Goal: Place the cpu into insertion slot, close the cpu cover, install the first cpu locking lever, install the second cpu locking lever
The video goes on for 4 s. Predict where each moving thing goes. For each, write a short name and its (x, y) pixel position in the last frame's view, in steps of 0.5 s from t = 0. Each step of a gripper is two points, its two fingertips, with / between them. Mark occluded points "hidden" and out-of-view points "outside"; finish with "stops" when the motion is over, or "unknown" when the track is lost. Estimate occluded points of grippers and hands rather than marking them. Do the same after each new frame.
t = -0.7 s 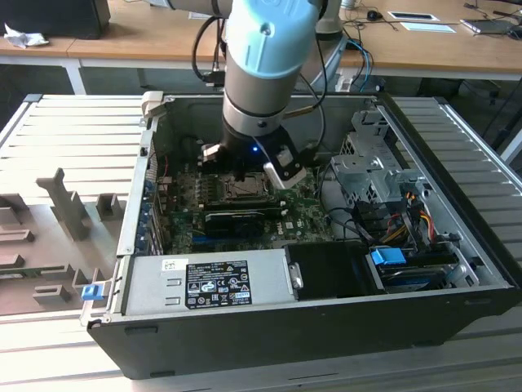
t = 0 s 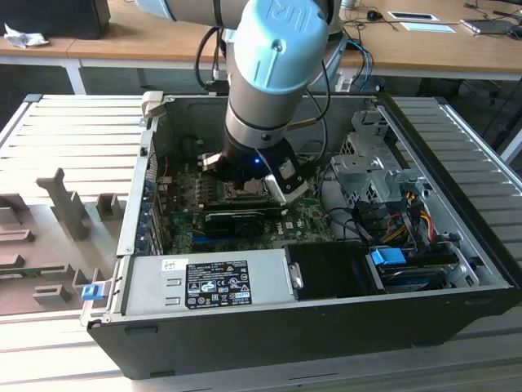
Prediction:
gripper: (242, 196)/(242, 196) (237, 200)/(236, 200) (234, 205)/(234, 205) (230, 209)/(230, 209) (229, 209)/(229, 209) (228, 209)/(227, 209) (227, 208)/(227, 208) (227, 207)/(227, 207) (227, 203)/(226, 203)

